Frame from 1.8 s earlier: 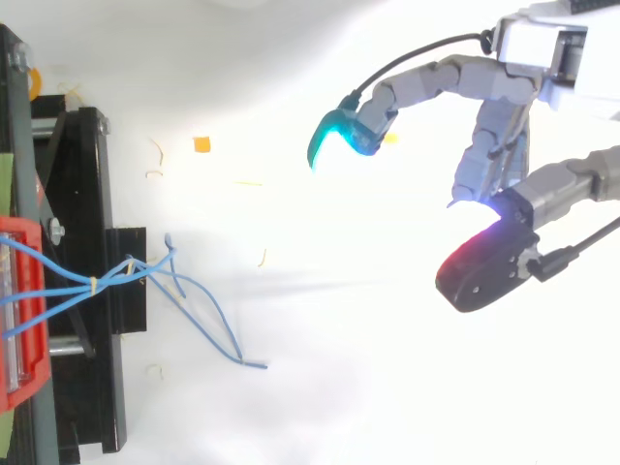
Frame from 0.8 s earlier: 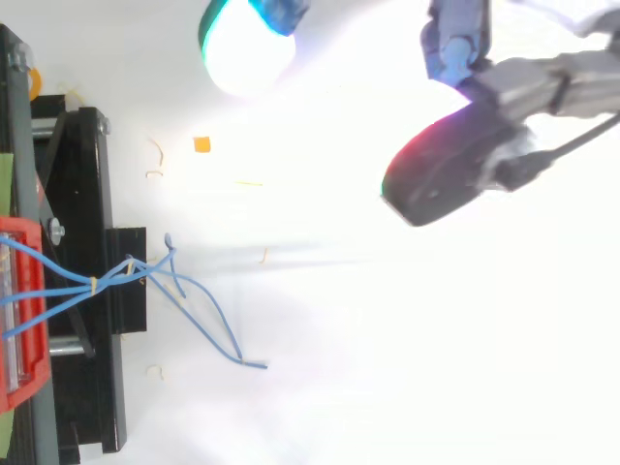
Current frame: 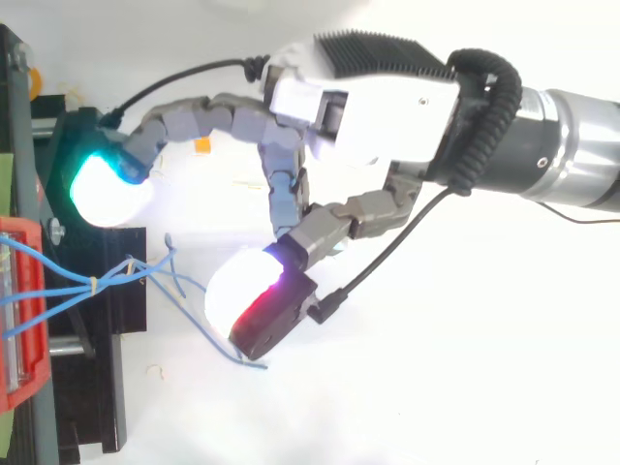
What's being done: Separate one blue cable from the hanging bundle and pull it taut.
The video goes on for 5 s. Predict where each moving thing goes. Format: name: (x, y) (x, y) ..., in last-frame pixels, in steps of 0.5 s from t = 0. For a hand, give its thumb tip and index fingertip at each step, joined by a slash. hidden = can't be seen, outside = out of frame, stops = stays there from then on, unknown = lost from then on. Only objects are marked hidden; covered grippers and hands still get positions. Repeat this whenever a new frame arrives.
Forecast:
blue cable bundle: (112, 287) (110, 295) (111, 304) (115, 316) (119, 325) (123, 334) stops
robot hand: (220, 322)/(95, 208) (206, 365)/(78, 259) (196, 397)/(77, 297) (199, 403)/(102, 324) (198, 399)/(118, 342) (197, 395)/(134, 361) (189, 394)/(144, 371) (182, 398)/(146, 370) (188, 354)/(151, 371) (174, 376)/(152, 369) (171, 386)/(153, 367)

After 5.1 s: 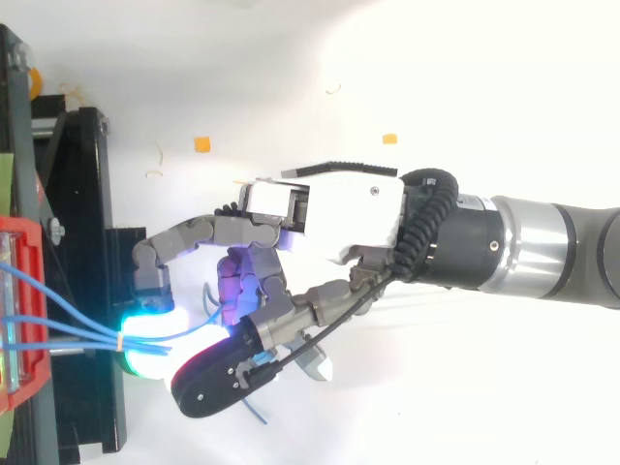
blue cable bundle: (125, 338) (132, 344) (139, 348) (148, 352) (155, 354) (157, 354) (157, 355) stops
robot hand: (170, 386)/(153, 367) (196, 394)/(178, 373) (221, 405)/(203, 379) (244, 420)/(225, 386) (257, 427)/(238, 390) (261, 429)/(242, 391) (265, 432)/(243, 391) (270, 435)/(244, 392) (294, 451)/(244, 394) (265, 422)/(252, 388) (270, 434)/(252, 389)

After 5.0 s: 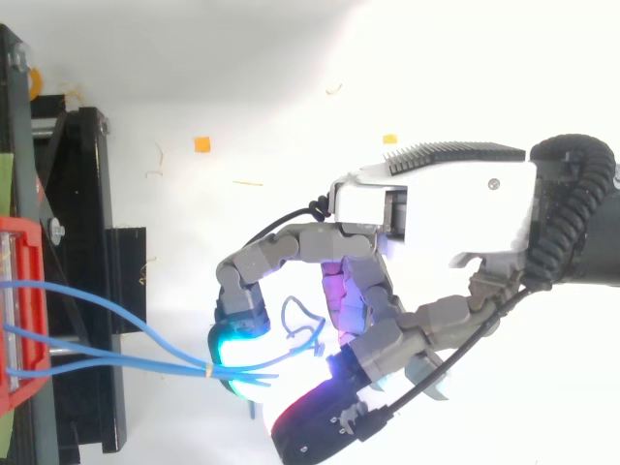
robot hand: (270, 434)/(252, 389) (270, 430)/(252, 388) (269, 426)/(253, 387) (274, 434)/(254, 387) (267, 422)/(255, 387) (261, 411)/(255, 387) (274, 434)/(254, 387) (282, 444)/(250, 391) (271, 428)/(251, 390) (270, 425)/(251, 390) (283, 439)/(250, 393)

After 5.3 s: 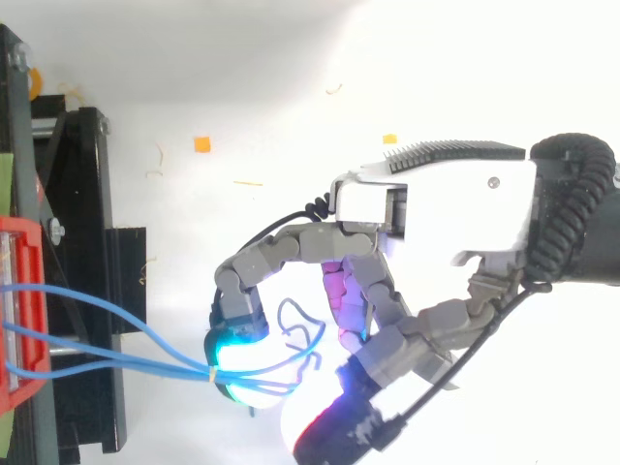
robot hand: (292, 444)/(249, 394) (271, 427)/(254, 389) (275, 428)/(253, 390) (287, 431)/(253, 393) (261, 396)/(258, 392) (290, 443)/(258, 397) (284, 441)/(260, 395) (283, 440)/(259, 394) (283, 438)/(259, 392) (281, 437)/(264, 390) (288, 440)/(270, 388)

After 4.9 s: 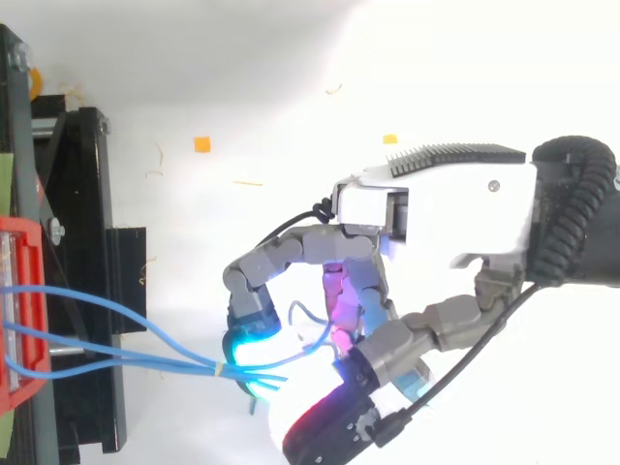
robot hand: (280, 436)/(268, 388) (294, 440)/(271, 387) (286, 432)/(271, 386) (294, 437)/(268, 388) (302, 450)/(267, 388) (286, 433)/(270, 386) (284, 424)/(274, 385) (294, 431)/(274, 386) (294, 432)/(275, 387) (286, 427)/(275, 390) (301, 436)/(272, 390)

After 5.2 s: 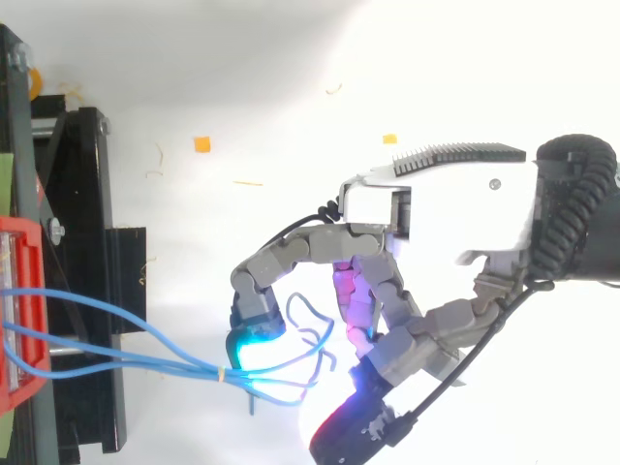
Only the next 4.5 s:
robot hand: (308, 440)/(270, 390) (271, 382)/(277, 386) (291, 410)/(278, 384) (303, 429)/(278, 383) (282, 406)/(279, 383) (275, 401)/(276, 384) (296, 424)/(278, 387) (285, 413)/(282, 393) (283, 410)/(285, 394) (280, 407)/(287, 395)

